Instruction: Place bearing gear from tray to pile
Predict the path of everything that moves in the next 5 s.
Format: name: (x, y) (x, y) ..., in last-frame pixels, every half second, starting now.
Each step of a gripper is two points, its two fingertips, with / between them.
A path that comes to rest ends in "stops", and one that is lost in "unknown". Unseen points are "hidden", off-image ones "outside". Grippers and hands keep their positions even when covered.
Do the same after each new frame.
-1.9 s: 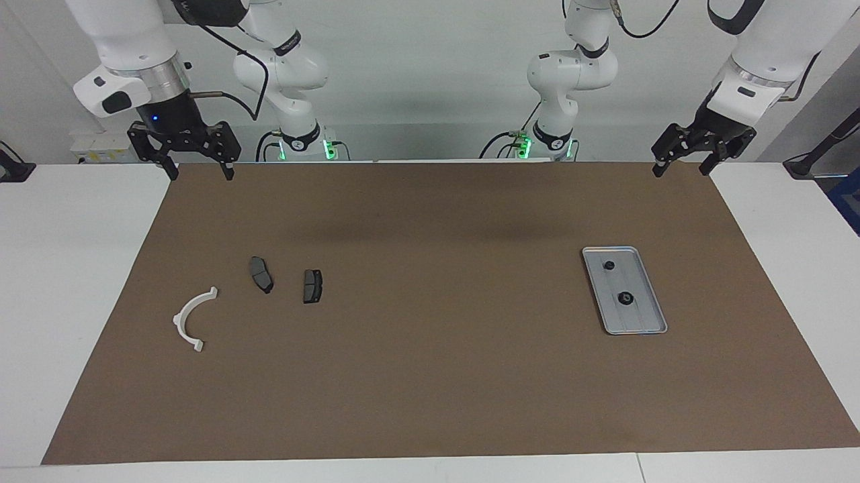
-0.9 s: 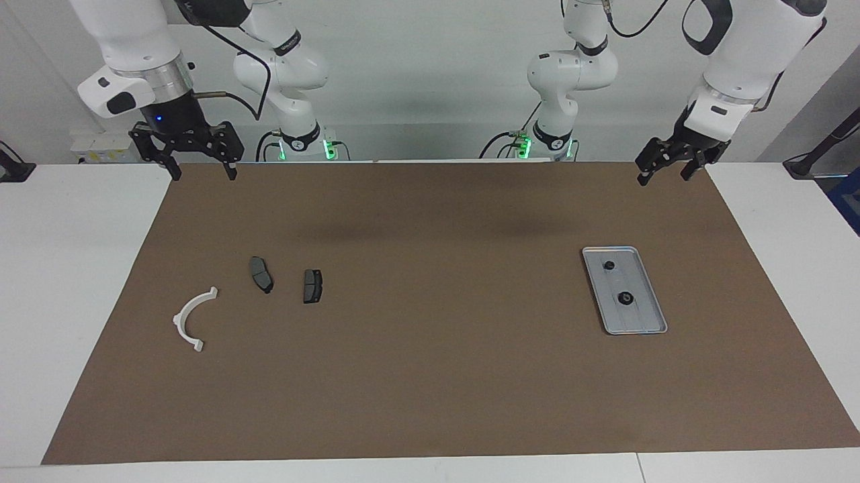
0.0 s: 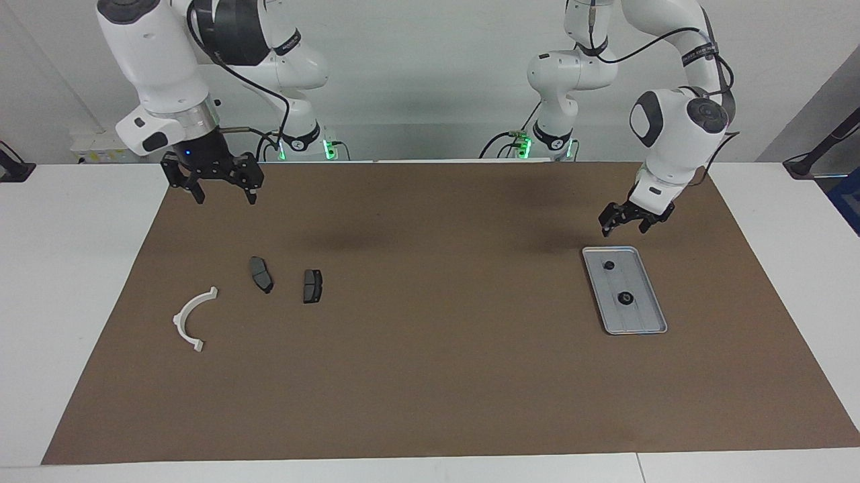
small black bearing gear: (609, 266) (609, 266) (609, 266) (609, 266) (609, 266) (609, 266) (608, 262) (530, 260) (468, 264) (460, 282) (462, 284)
robot's left gripper: (606, 240)/(640, 237) (602, 249)/(635, 246) (597, 263)/(630, 260) (595, 266)/(627, 263) (597, 267)/(623, 265) (605, 268)/(613, 267) (601, 265)/(610, 264) (505, 258)/(513, 256) (460, 273)/(468, 269) (457, 284)/(465, 281) (460, 288)/(467, 284)
robot's right gripper: (219, 213)/(264, 216) (238, 246)/(279, 254) (243, 261)/(283, 269) (244, 264)/(284, 272) stops

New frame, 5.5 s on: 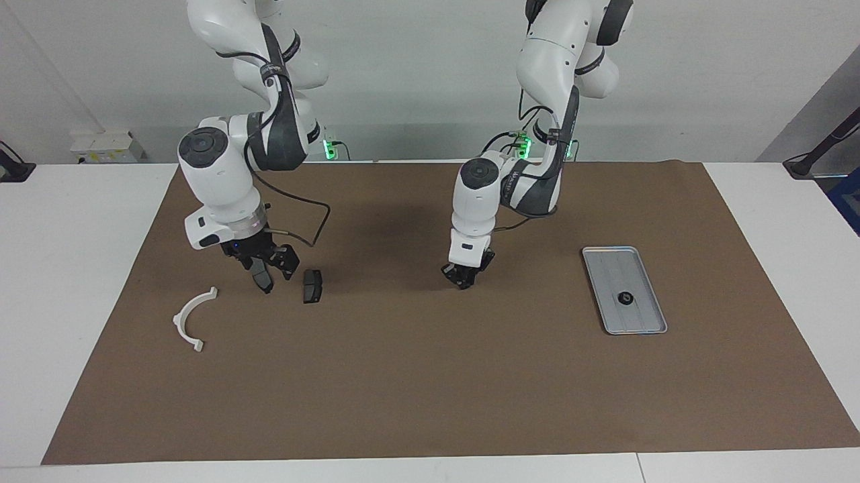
robot's left gripper: (461, 288)/(468, 285) (455, 291)/(474, 282) (456, 292)/(478, 281) (503, 281)/(530, 270) (573, 269)/(603, 261) (624, 266)/(654, 261) (638, 273)/(668, 270) (619, 292)/(648, 289) (610, 291)/(638, 289) stops
robot's right gripper: (250, 267)/(287, 278) (268, 266)/(301, 281) (283, 266)/(314, 283) (299, 265)/(329, 283) (358, 248)/(386, 267) (390, 244)/(419, 263) (429, 250)/(457, 270) (443, 254)/(471, 275) (442, 263)/(470, 283) (448, 269)/(478, 288) (449, 275)/(478, 294)

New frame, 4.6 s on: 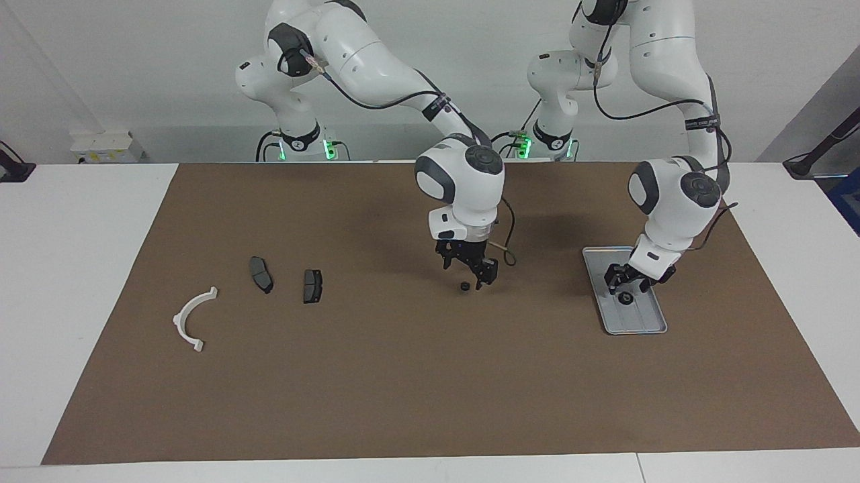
small black bearing gear: (465, 286) (465, 286) (465, 286) (465, 286) (465, 286) (465, 286) (465, 286) (461, 285) (448, 280) (398, 271) (319, 281)
larger black bearing gear: (625, 298) (625, 298) (625, 298) (635, 290) (629, 291) (628, 292) (628, 293) (629, 293) (629, 293) (591, 292) (469, 258)
robot's left gripper: (613, 293)/(642, 291) (613, 298)/(641, 295) (619, 299)/(632, 298) (630, 289)/(643, 288) (626, 289)/(638, 288) (624, 291)/(637, 290) (624, 291)/(637, 290) (624, 292)/(637, 291) (625, 292)/(637, 291) (558, 291)/(570, 288) (463, 260)/(475, 256)
robot's right gripper: (448, 270)/(478, 289) (448, 276)/(477, 295) (450, 276)/(479, 291) (450, 275)/(478, 290) (446, 278)/(474, 293) (453, 280)/(473, 291) (457, 283)/(467, 288) (458, 283)/(466, 287) (443, 278)/(451, 283) (379, 267)/(390, 270) (315, 279)/(326, 281)

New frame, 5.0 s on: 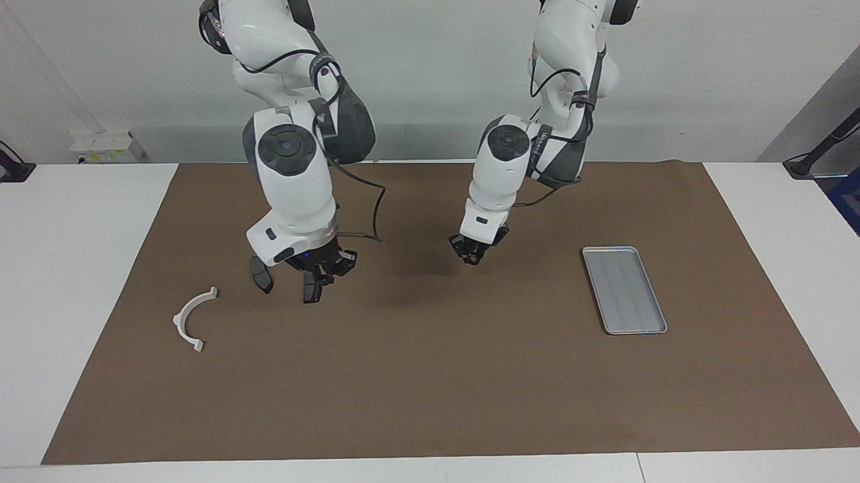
small black bearing gear: (321, 280) (281, 298) (259, 313) (247, 327) (245, 335) stops
larger black bearing gear: (470, 259) (450, 250) (453, 257) (453, 263) stops
robot's left gripper: (466, 261)/(478, 257) (445, 252)/(457, 247) (449, 262)/(460, 257) (449, 267)/(460, 263) (447, 271)/(458, 266) (441, 273)/(470, 262) (515, 287)/(549, 275) (629, 274)/(666, 262) (670, 211)/(710, 203) (651, 198)/(691, 192) (659, 180)/(701, 175)
robot's right gripper: (318, 278)/(330, 280) (270, 300)/(282, 300) (248, 317)/(259, 316) (240, 323)/(250, 323) (240, 336)/(251, 335) (238, 337)/(248, 336) (226, 335)/(262, 334) (251, 303)/(291, 307) (349, 262)/(385, 276) (404, 239)/(438, 254) (433, 240)/(466, 254)

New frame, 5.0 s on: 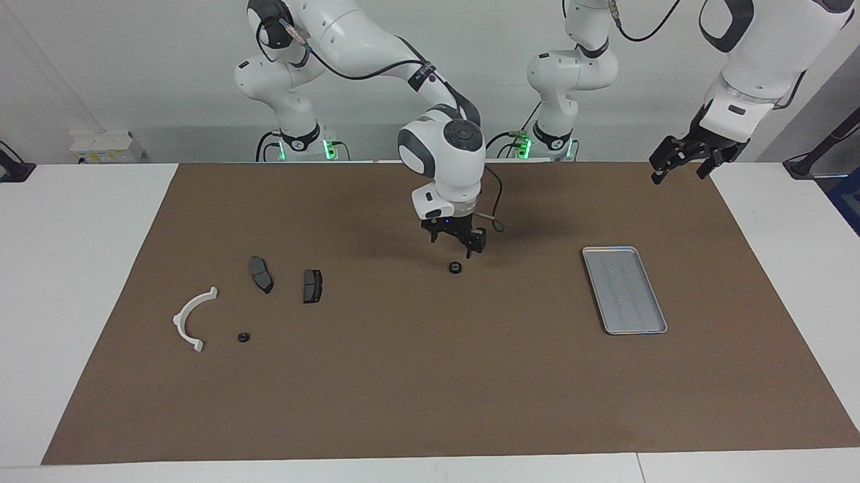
larger black bearing gear: (456, 267) (456, 267) (456, 267) (456, 267) (451, 268) (443, 269) (397, 271) (325, 283) (283, 304) (276, 322) (279, 330)
robot's right gripper: (435, 242)/(467, 256) (445, 257)/(476, 271) (440, 261)/(471, 275) (440, 262)/(469, 275) (450, 267)/(461, 273) (444, 267)/(455, 273) (396, 270)/(409, 275) (317, 282)/(333, 284) (271, 307)/(286, 307) (266, 322)/(281, 323) (272, 333)/(286, 333)

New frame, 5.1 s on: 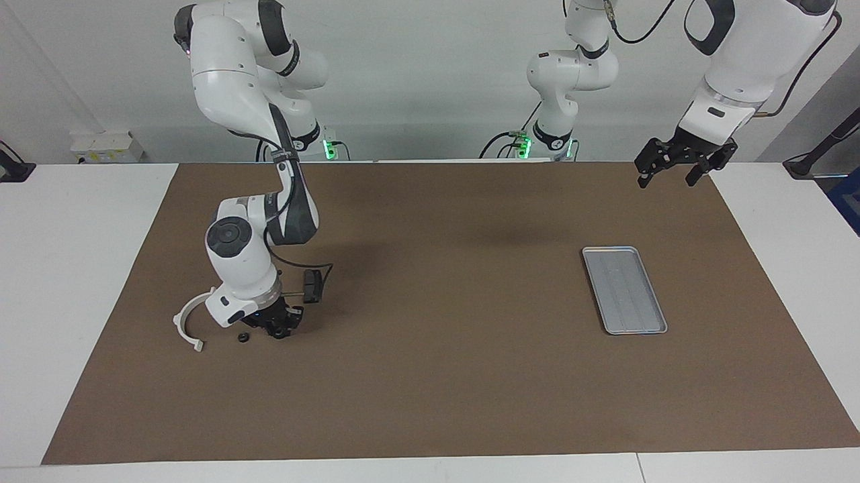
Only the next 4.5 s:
robot's right gripper: (272, 333)/(286, 334) (264, 330)/(297, 332) (249, 314)/(290, 316) (241, 302)/(284, 305) (232, 218)/(277, 222) (227, 172)/(275, 173) (212, 159)/(260, 161) (215, 172)/(263, 175) (211, 177)/(259, 179) (212, 170)/(260, 172)

